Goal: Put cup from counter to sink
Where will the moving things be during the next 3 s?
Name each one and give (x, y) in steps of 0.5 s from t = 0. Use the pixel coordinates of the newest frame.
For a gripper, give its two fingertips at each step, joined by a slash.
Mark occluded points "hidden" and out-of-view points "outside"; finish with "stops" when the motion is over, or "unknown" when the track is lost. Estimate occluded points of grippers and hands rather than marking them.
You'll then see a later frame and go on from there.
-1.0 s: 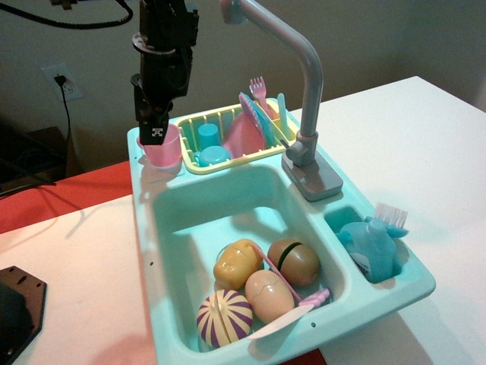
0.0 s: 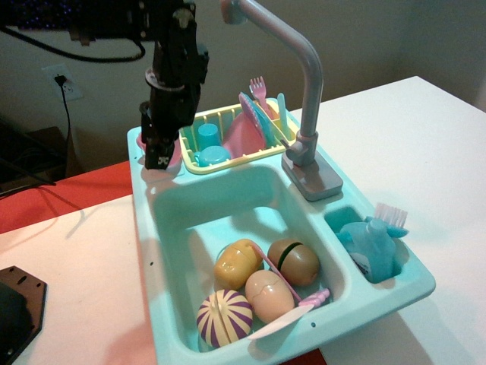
pink cup: (161, 147) (154, 150) (147, 149) (190, 132) (238, 152) (216, 193) (205, 221)
black robot gripper: (156, 169)/(156, 140) (154, 180)/(153, 152) (148, 177)/(148, 164) (197, 160)/(196, 147) (245, 182)/(243, 170) (221, 224)/(220, 210) (209, 236)/(208, 227)

